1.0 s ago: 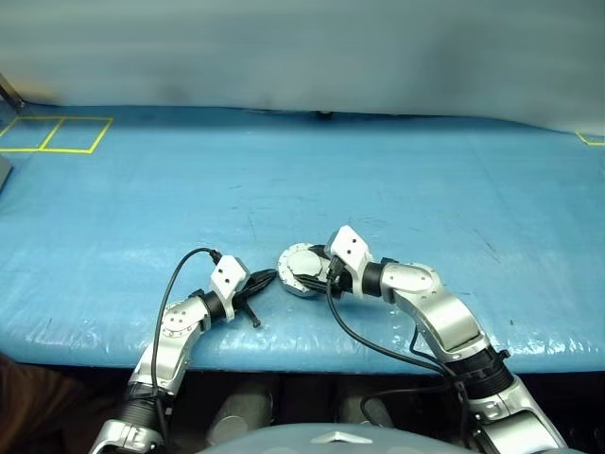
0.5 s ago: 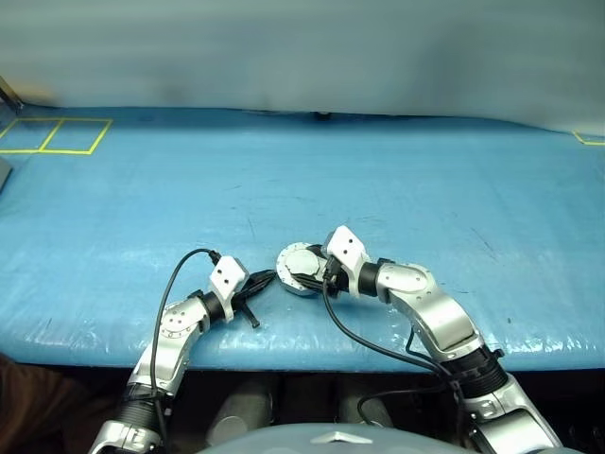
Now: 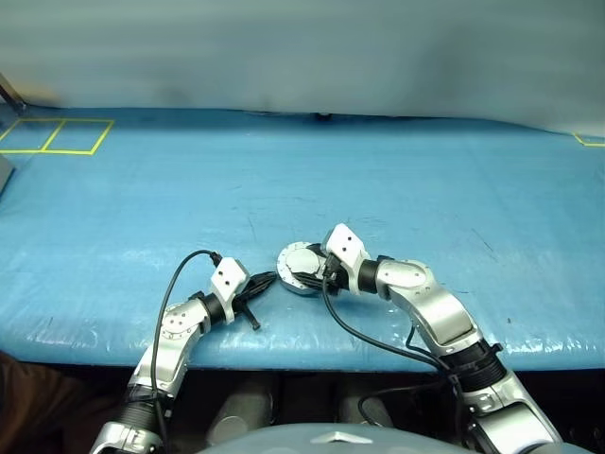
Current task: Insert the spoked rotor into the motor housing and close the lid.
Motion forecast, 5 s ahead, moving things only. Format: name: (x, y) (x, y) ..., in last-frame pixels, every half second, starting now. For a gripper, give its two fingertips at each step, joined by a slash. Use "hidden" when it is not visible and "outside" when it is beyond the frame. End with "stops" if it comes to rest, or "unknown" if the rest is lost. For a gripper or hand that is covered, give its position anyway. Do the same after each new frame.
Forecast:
round silver motor housing with lid: (302, 269) (302, 269) (303, 269) (306, 269) (307, 270) (306, 270) (303, 269) (304, 260) (319, 218) (309, 207) (293, 214)
left gripper: (275, 272)/(277, 275) (276, 252)/(279, 253) (281, 256)/(284, 259) (281, 256)/(284, 259) (282, 256)/(285, 259) (281, 257)/(284, 259) (280, 257)/(283, 260) (280, 248)/(282, 252) (274, 214)/(274, 222) (290, 203)/(287, 215) (295, 202)/(292, 217)
right gripper: (291, 273)/(306, 247) (291, 273)/(306, 247) (292, 273)/(307, 247) (302, 263)/(323, 242) (318, 261)/(341, 253) (320, 267)/(326, 273) (318, 270)/(322, 278) (320, 262)/(323, 271) (337, 223)/(337, 234) (328, 211)/(330, 224) (314, 216)/(317, 229)

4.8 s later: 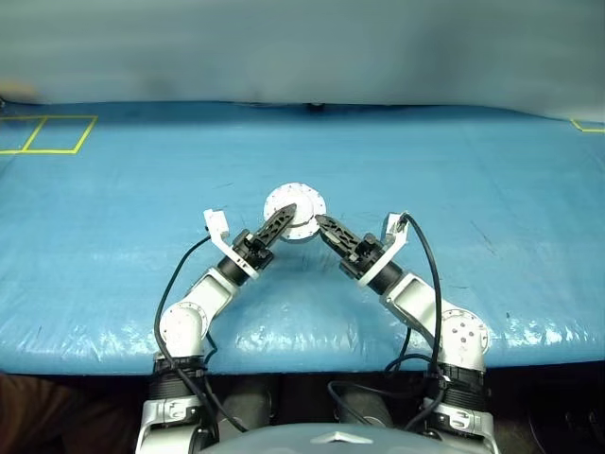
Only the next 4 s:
round silver motor housing with lid: (295, 213) (291, 215) (282, 216) (252, 198) (232, 198) stops
left gripper: (296, 203)/(293, 218) (293, 201)/(291, 216) (282, 200)/(280, 215) (248, 182)/(250, 195) (227, 176)/(231, 192) (192, 167)/(216, 168) (234, 192)/(265, 204) (275, 218)/(303, 245) (277, 223)/(304, 251)
right gripper: (315, 217)/(318, 229) (312, 215)/(315, 229) (323, 205)/(327, 222) (334, 208)/(337, 222) (337, 211)/(341, 225) (346, 214)/(362, 219) (355, 225)/(381, 218) (353, 238)/(382, 225) (349, 245)/(379, 229)

